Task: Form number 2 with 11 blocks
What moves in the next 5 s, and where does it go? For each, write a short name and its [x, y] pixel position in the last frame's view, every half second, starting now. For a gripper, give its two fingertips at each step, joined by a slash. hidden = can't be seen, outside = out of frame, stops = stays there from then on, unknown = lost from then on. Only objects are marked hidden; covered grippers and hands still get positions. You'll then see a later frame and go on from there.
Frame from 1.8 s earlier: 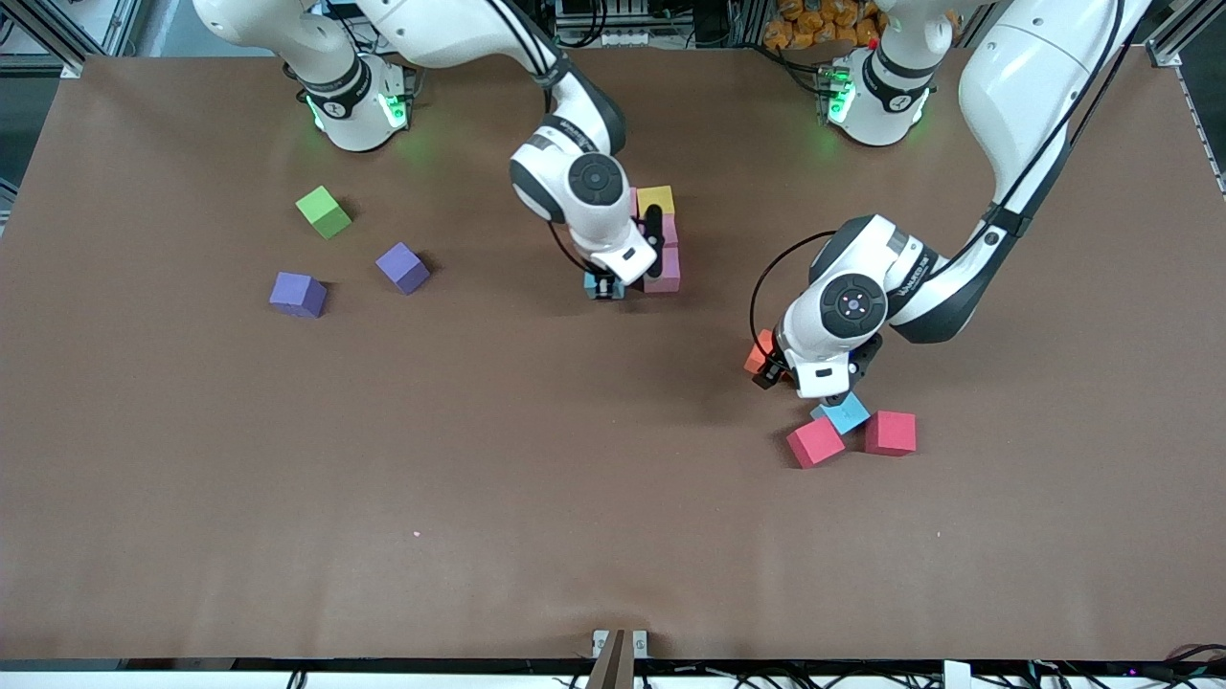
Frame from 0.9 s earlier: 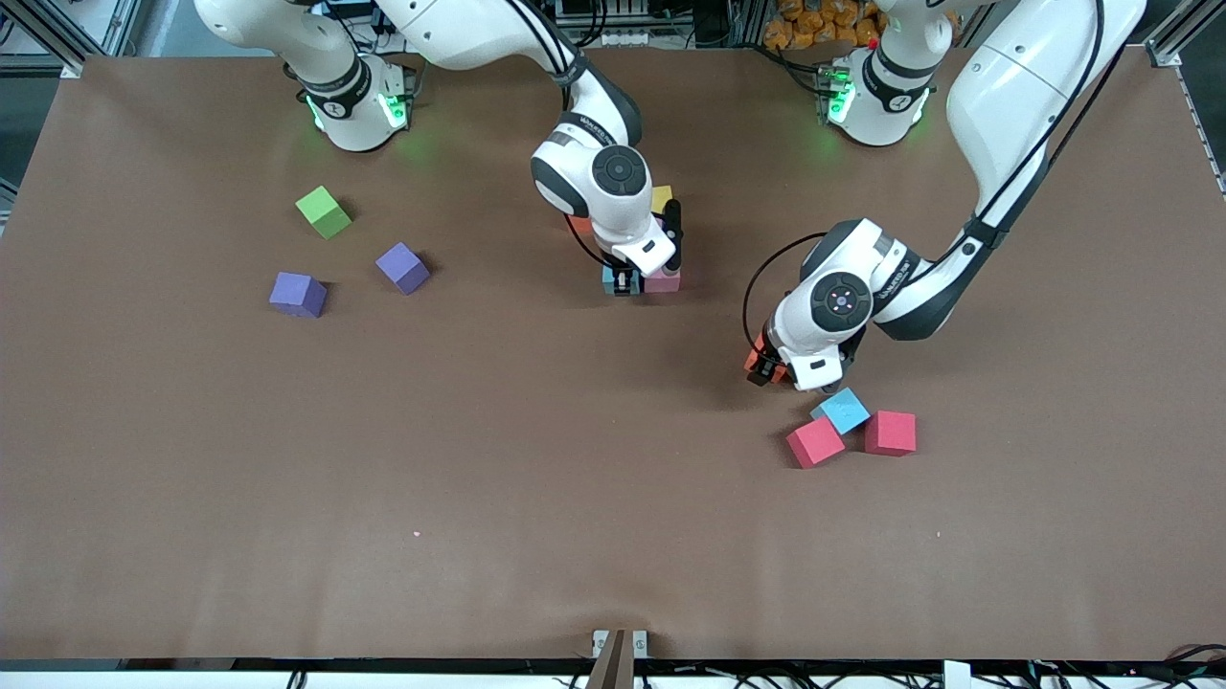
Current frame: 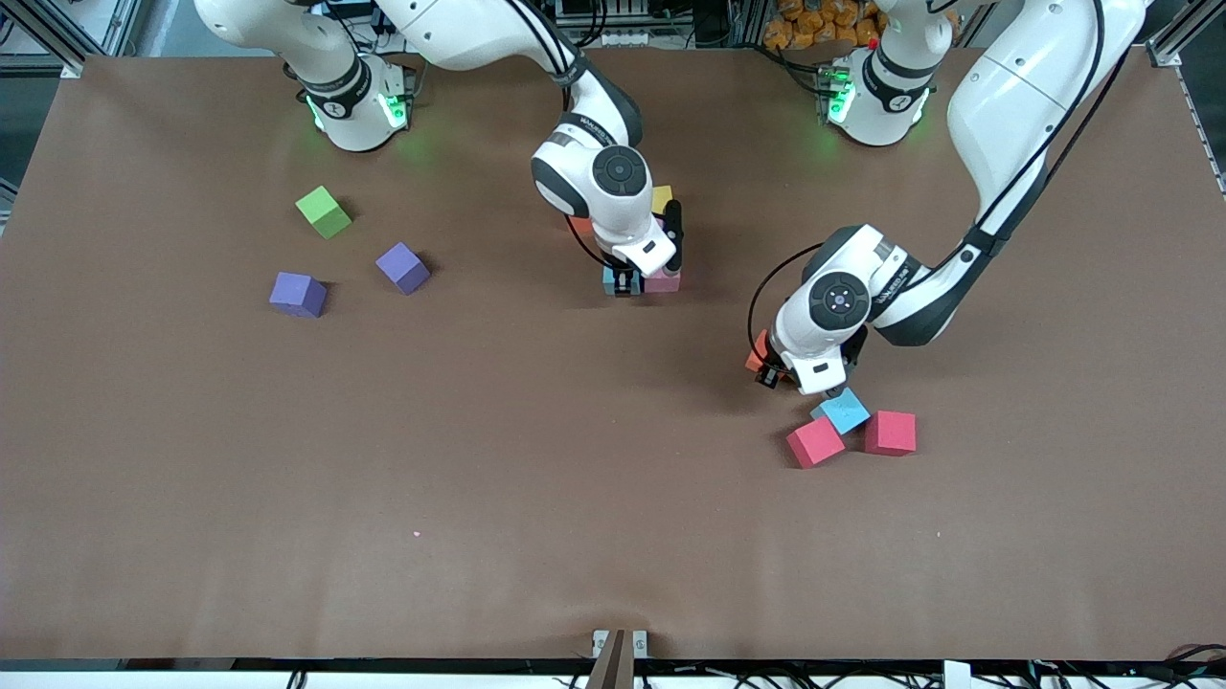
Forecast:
orange block: [768, 356] [752, 352] [739, 345] [707, 327] [649, 292] [593, 265] [570, 259] [581, 269] [588, 275] [592, 283] [592, 287]
robot's left gripper: [764, 372]/[775, 345] [747, 368]/[759, 340] [737, 363]/[748, 335] [707, 343]/[717, 315] [644, 304]/[651, 275] [584, 277]/[586, 248] [567, 274]/[568, 247] [580, 282]/[581, 256] [587, 290]/[587, 263] [592, 299]/[591, 273] [590, 304]/[589, 263]
robot's right gripper: [623, 290]/[624, 261] [626, 298]/[626, 253] [595, 304]/[601, 255] [462, 377]/[489, 330] [353, 369]/[399, 342] [294, 329]/[344, 332] [265, 307]/[312, 313] [261, 296]/[306, 300] [273, 291]/[318, 295] stops

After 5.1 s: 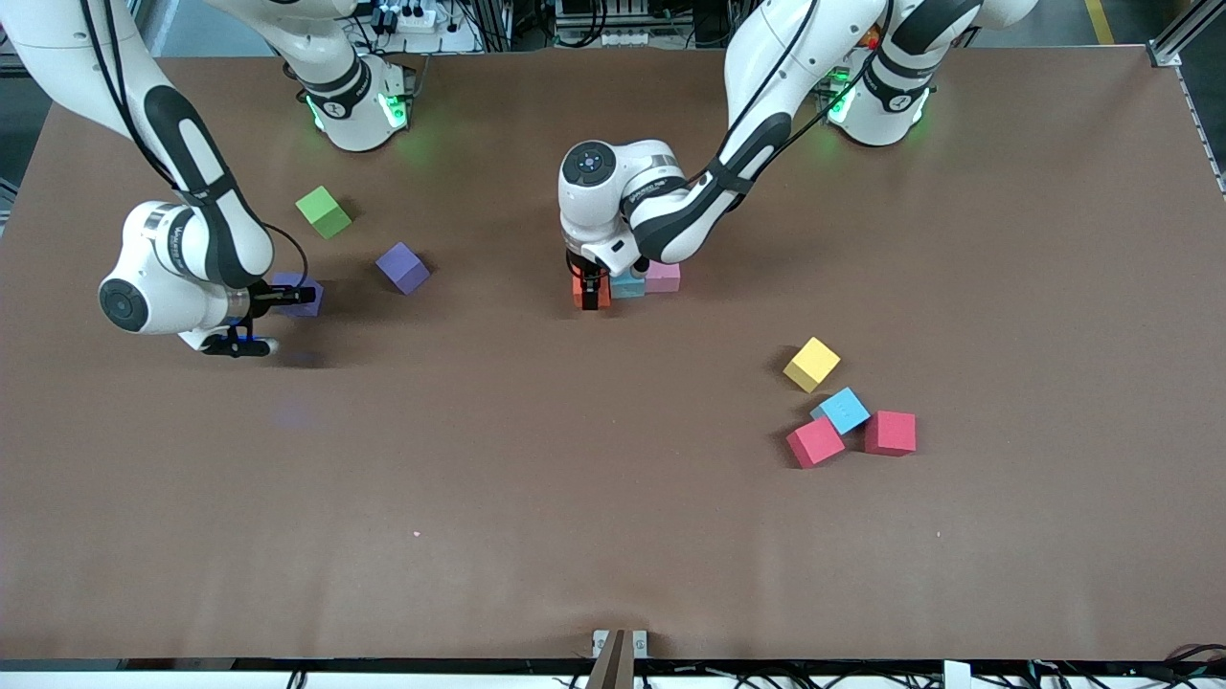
purple block: [295, 295] [297, 299] [351, 321] [435, 334] [511, 337] [554, 344] [582, 344] [589, 338] [591, 330] stops
robot's left gripper: [589, 304]/[589, 263] [565, 300]/[565, 257] [594, 298]/[594, 249] [718, 343]/[736, 290] [829, 355]/[861, 306] [826, 360]/[858, 317] [802, 362]/[831, 322] [796, 366]/[825, 327] [799, 373]/[828, 334] [797, 376]/[822, 341] [796, 376]/[814, 353]
robot's right gripper: [283, 292]/[312, 293] [284, 298]/[311, 295] [338, 319]/[366, 315] [422, 332]/[452, 331] [508, 332]/[539, 331] [545, 340]/[576, 336] [568, 339]/[598, 337] [581, 326]/[611, 323] [577, 316]/[606, 312] [572, 317]/[606, 312] [563, 320]/[611, 313]

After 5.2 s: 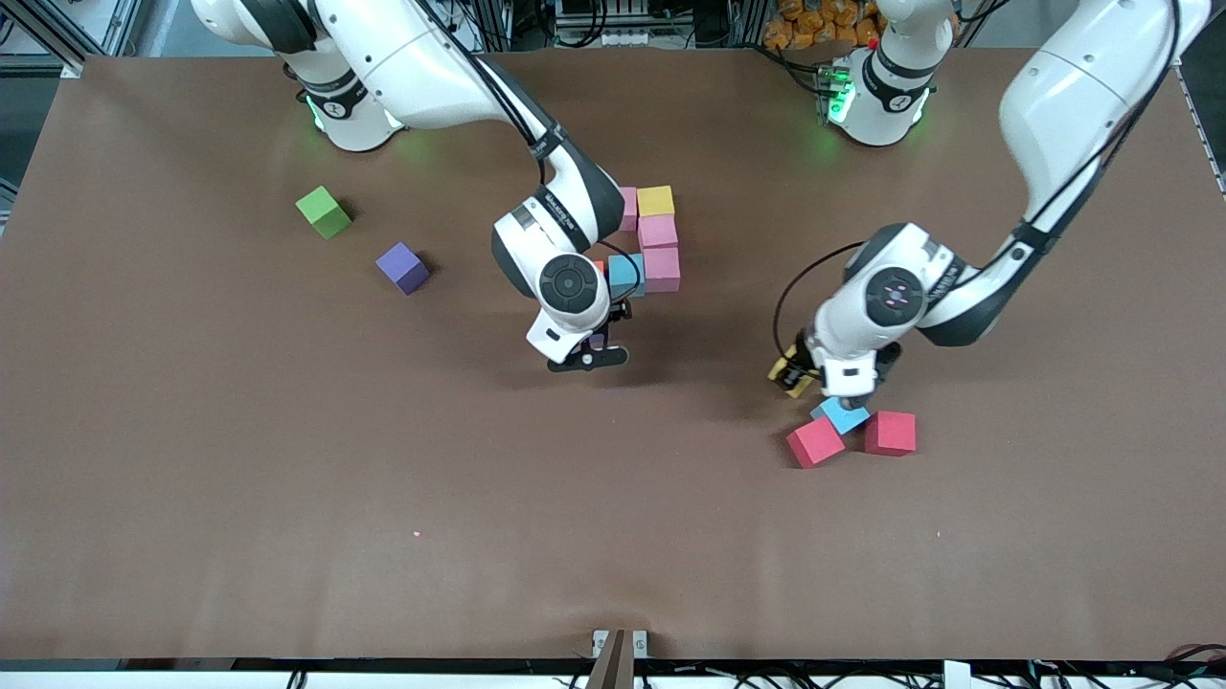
yellow block: [795, 371] [736, 364] [671, 361] hidden hidden hidden [604, 350] stops
robot's left gripper: [781, 378]/[798, 354] [724, 367]/[742, 345] [653, 363]/[673, 344] [618, 360]/[644, 346] [601, 353]/[628, 344] [590, 352]/[618, 345] stops
robot's right gripper: [563, 323]/[612, 317] [514, 314]/[567, 312] [429, 301]/[481, 306] [373, 277]/[420, 290] [362, 254]/[405, 274] [374, 250]/[414, 271] [378, 246]/[417, 268] [387, 261]/[426, 281] [394, 254]/[434, 272] [402, 261]/[443, 277] [405, 261]/[446, 276]

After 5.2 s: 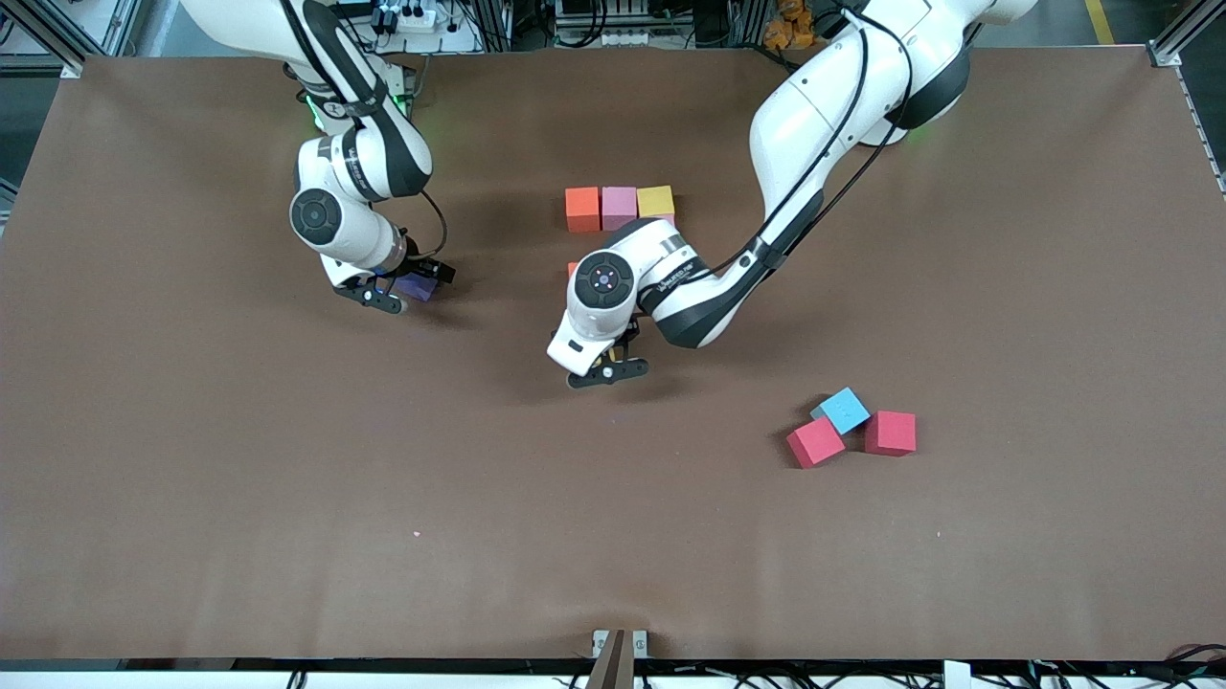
purple block: [418, 279] [416, 279] [407, 278] [422, 279] [472, 283] [531, 296] [584, 310] [608, 319] [620, 326] [632, 334] [632, 339]
robot's left gripper: [578, 349]/[606, 343] [575, 350]/[604, 344] [549, 347]/[598, 338] [584, 364]/[641, 347] [734, 406]/[793, 393] [850, 417]/[906, 444] [855, 408]/[893, 452] [828, 394]/[861, 437] [828, 382]/[861, 424] [830, 389]/[863, 432] [826, 393]/[857, 436]
robot's right gripper: [404, 263]/[446, 277] [394, 267]/[437, 280] [395, 272]/[421, 280] [403, 270]/[428, 279] [456, 273]/[481, 287] [524, 288]/[546, 308] [572, 298]/[589, 323] [615, 305]/[629, 332] [629, 312]/[641, 339] [632, 320]/[642, 347] [634, 327]/[641, 354]

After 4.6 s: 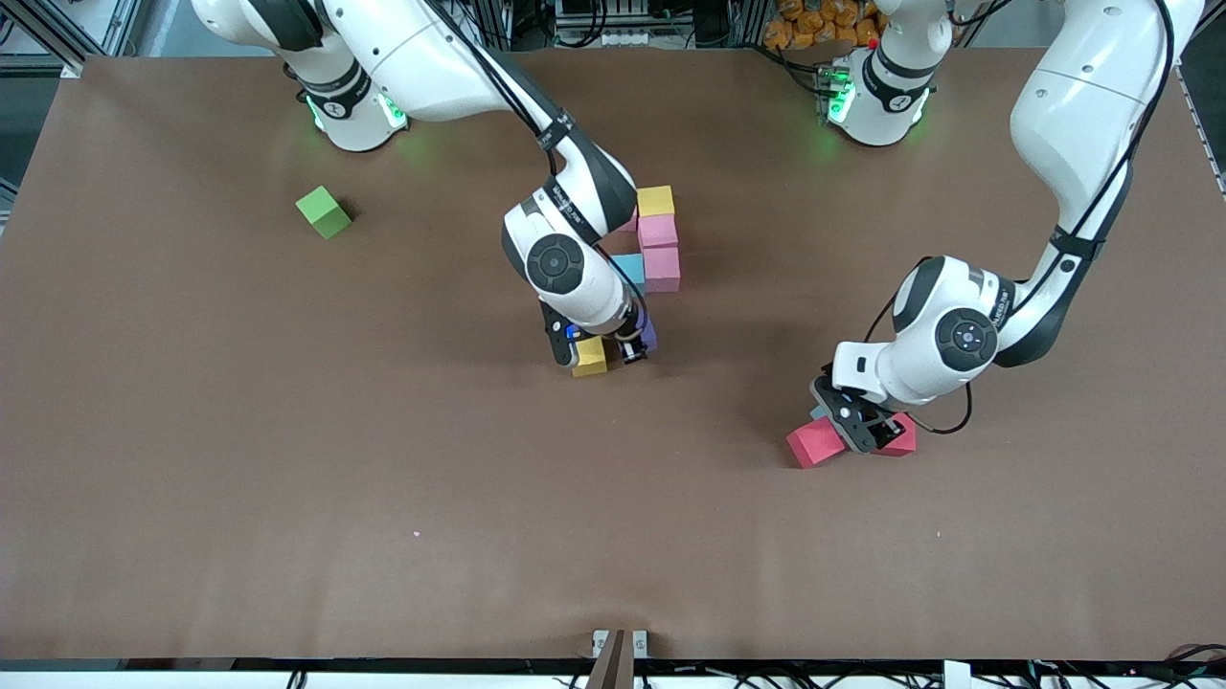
light blue block: [839, 413] [840, 416] [841, 418] [836, 416] [827, 409] [818, 403] [790, 396] [758, 388] [733, 381] [721, 374] [709, 367]
robot's left gripper: [829, 391]/[861, 434] [827, 395]/[857, 437] [831, 411]/[852, 436] [837, 408]/[858, 434] [822, 401]/[841, 429] [800, 391]/[815, 421] [781, 383]/[793, 413] [757, 375]/[766, 404] [728, 362]/[734, 392] [721, 359]/[725, 388] [721, 358]/[724, 388]
robot's right gripper: [632, 321]/[641, 348] [634, 327]/[641, 355] [629, 331]/[636, 359] [623, 338]/[629, 366] stops

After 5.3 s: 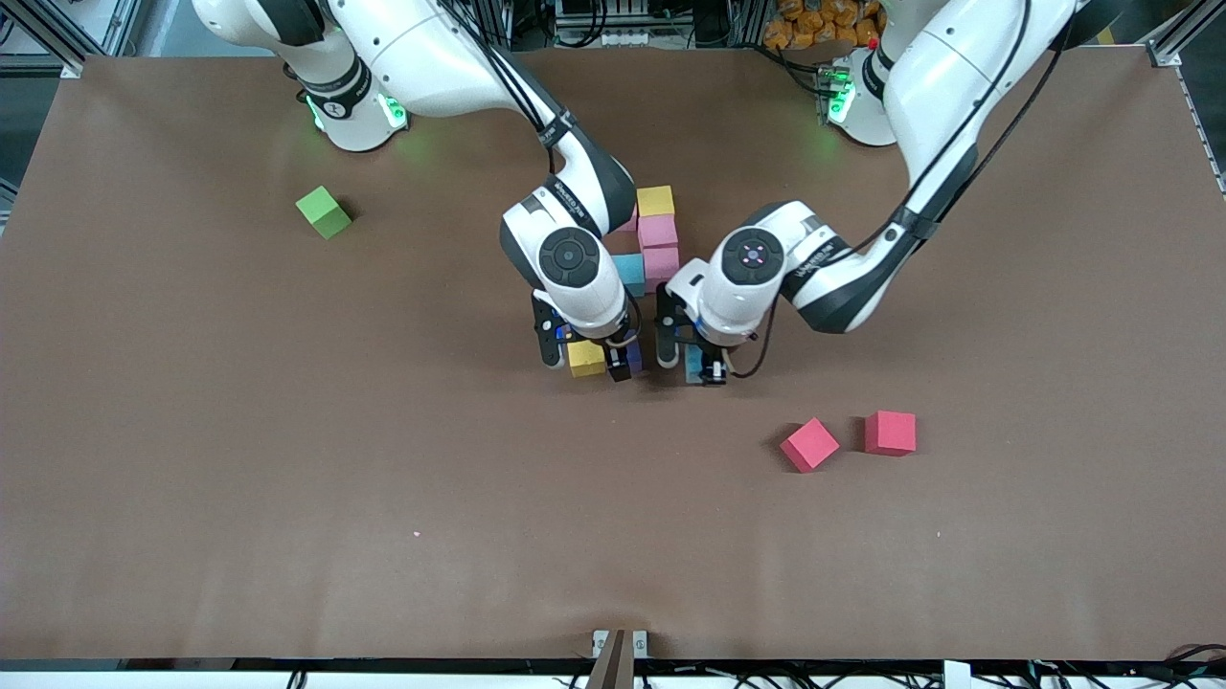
light blue block: [703, 364] [688, 359] [672, 354] [663, 351] stops
robot's left gripper: [703, 347]/[706, 376] [683, 336]/[683, 365] [669, 335]/[668, 363] [662, 336]/[661, 364] [664, 339]/[663, 367] [662, 338]/[661, 366] [659, 334]/[658, 373] [659, 343]/[660, 391] [689, 321]/[708, 375] [832, 318]/[888, 365] [918, 291]/[1000, 310]
robot's right gripper: [612, 320]/[623, 368] [588, 326]/[600, 376] [484, 352]/[507, 402] [345, 379]/[386, 417] [244, 359]/[299, 369] [218, 314]/[285, 312] [142, 281]/[216, 277] [49, 256]/[130, 251] [25, 243]/[111, 237] stops

